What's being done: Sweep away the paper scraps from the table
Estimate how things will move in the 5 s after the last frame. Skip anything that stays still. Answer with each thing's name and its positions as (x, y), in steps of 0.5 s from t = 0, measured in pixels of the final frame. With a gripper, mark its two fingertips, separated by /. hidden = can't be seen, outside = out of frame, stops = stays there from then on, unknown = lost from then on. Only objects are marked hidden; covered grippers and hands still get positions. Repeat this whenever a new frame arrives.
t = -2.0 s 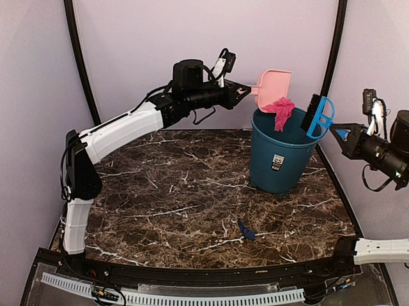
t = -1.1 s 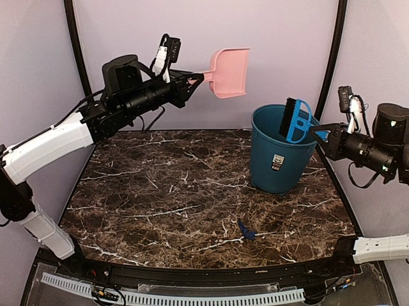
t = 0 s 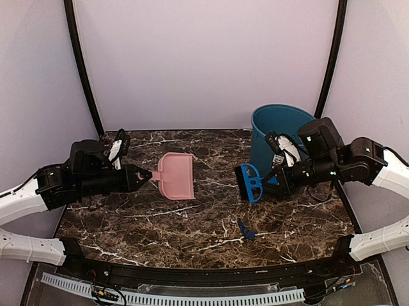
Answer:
pink dustpan: (174, 176) (182, 200) (192, 216) (202, 223) (208, 227) (211, 228) (210, 228) (209, 228) (210, 226) (210, 221) (209, 206)
blue hand brush: (252, 183) (260, 196) (266, 207) (262, 219) (246, 221) (226, 218) (223, 204) (221, 190) (230, 186) (242, 183) (259, 184)
dark blue paper scrap: (246, 231) (246, 231) (246, 231) (245, 231) (237, 232) (215, 235) (214, 234) (212, 233) (214, 231) (215, 225) (218, 211)
robot's left gripper: (148, 175)/(151, 174) (154, 197)/(157, 196) (168, 209)/(171, 208) (176, 216)/(178, 215) (181, 219)/(184, 218) (184, 220)/(186, 218) (184, 220)/(186, 219) (180, 221)/(182, 219) (181, 220)/(182, 219) (181, 217)/(182, 215) (179, 204)/(180, 202)
robot's right gripper: (263, 181)/(264, 181) (268, 196)/(269, 196) (274, 206)/(275, 205) (269, 217)/(270, 217) (254, 218)/(255, 218) (238, 217)/(239, 217) (228, 210)/(229, 210) (231, 190)/(231, 190) (241, 183)/(241, 183) (250, 182)/(251, 182) (268, 183)/(269, 182)

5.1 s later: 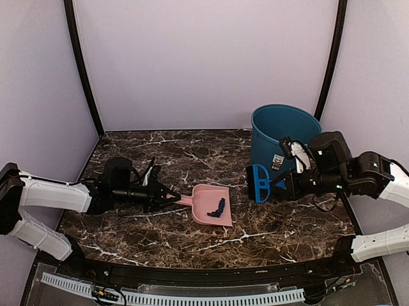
pink dustpan: (209, 204) (206, 189) (211, 168) (218, 150) (206, 173) (206, 186) (209, 196) (211, 197) (215, 193) (219, 169) (218, 156)
blue hand brush: (261, 184) (266, 192) (267, 196) (267, 196) (264, 199) (256, 196) (246, 193) (227, 194) (222, 186) (226, 161) (237, 151)
dark blue paper scrap: (218, 209) (221, 197) (231, 180) (238, 203) (240, 201) (236, 200) (232, 199) (217, 198) (210, 192) (209, 168) (211, 162)
robot's left gripper: (178, 200)/(180, 198) (174, 185)/(175, 183) (177, 166)/(179, 164) (184, 145)/(186, 143) (178, 165)/(179, 163) (179, 187)/(181, 185) (185, 189)/(187, 187) (188, 190)/(190, 188) (189, 193)/(191, 191) (187, 168)/(187, 166) (183, 159)/(183, 156)
robot's right gripper: (272, 184)/(273, 183) (275, 192)/(276, 192) (276, 196)/(277, 196) (276, 196)/(277, 196) (271, 198)/(272, 198) (263, 195)/(264, 195) (249, 194)/(250, 194) (231, 194)/(231, 194) (228, 190)/(229, 190) (233, 163)/(234, 162) (248, 151)/(249, 150)

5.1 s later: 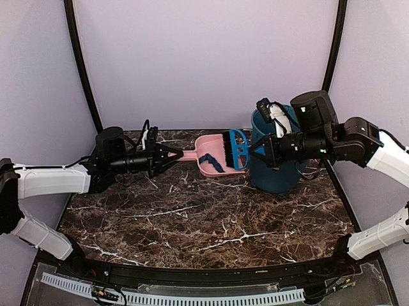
pink dustpan: (217, 155) (209, 140) (201, 121) (198, 109) (207, 101) (241, 88) (261, 90) (271, 93) (274, 91) (272, 94) (251, 82)
blue hand brush: (239, 150) (247, 145) (259, 158) (258, 180) (253, 198) (249, 208) (247, 210) (245, 211) stops
dark blue paper scrap: (211, 162) (207, 147) (202, 131) (202, 118) (213, 110) (248, 98) (267, 103) (276, 109) (278, 107) hidden hidden
robot's left gripper: (181, 157)/(182, 154) (177, 143)/(177, 141) (168, 125)/(168, 122) (167, 113)/(167, 110) (175, 106)/(176, 103) (215, 90)/(216, 87) (237, 97)/(238, 95) (243, 91)/(244, 91) (247, 91)/(249, 92) (245, 93)/(247, 95) (229, 82)/(231, 84)
robot's right gripper: (250, 150)/(251, 150) (260, 146)/(261, 145) (273, 159)/(274, 159) (270, 182)/(271, 181) (264, 201)/(265, 200) (258, 209)/(259, 208) (256, 209)/(257, 209) (255, 210)/(256, 210) stops

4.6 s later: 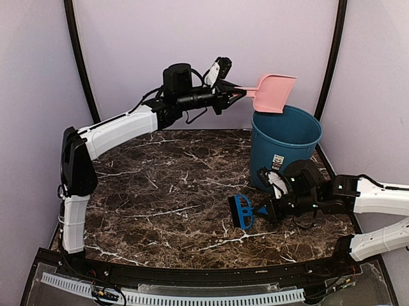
pink dustpan: (271, 93) (243, 78) (183, 104) (152, 158) (142, 179) (141, 188) stops
blue hand brush: (245, 211) (243, 208) (238, 197) (232, 193) (225, 191) (221, 190) (216, 188) (211, 186) (219, 195) (223, 203) (223, 203)
robot's left gripper: (244, 91)/(245, 93) (218, 80)/(220, 82) (154, 108)/(157, 108) (135, 167)/(137, 165) (126, 193)/(128, 191) (123, 202)/(125, 196) (118, 210)/(123, 193) (105, 207)/(115, 187) (98, 200)/(112, 184) (86, 188)/(101, 173) (74, 175)/(93, 164)
robot's right gripper: (254, 211)/(255, 211) (252, 209)/(253, 208) (246, 197)/(247, 196) (240, 193)/(241, 193) (230, 191)/(231, 191) (226, 191)/(227, 191) (224, 190)/(225, 190) (216, 189)/(217, 189) (225, 199)/(229, 198) (230, 188)/(242, 187) (249, 158)/(273, 156)

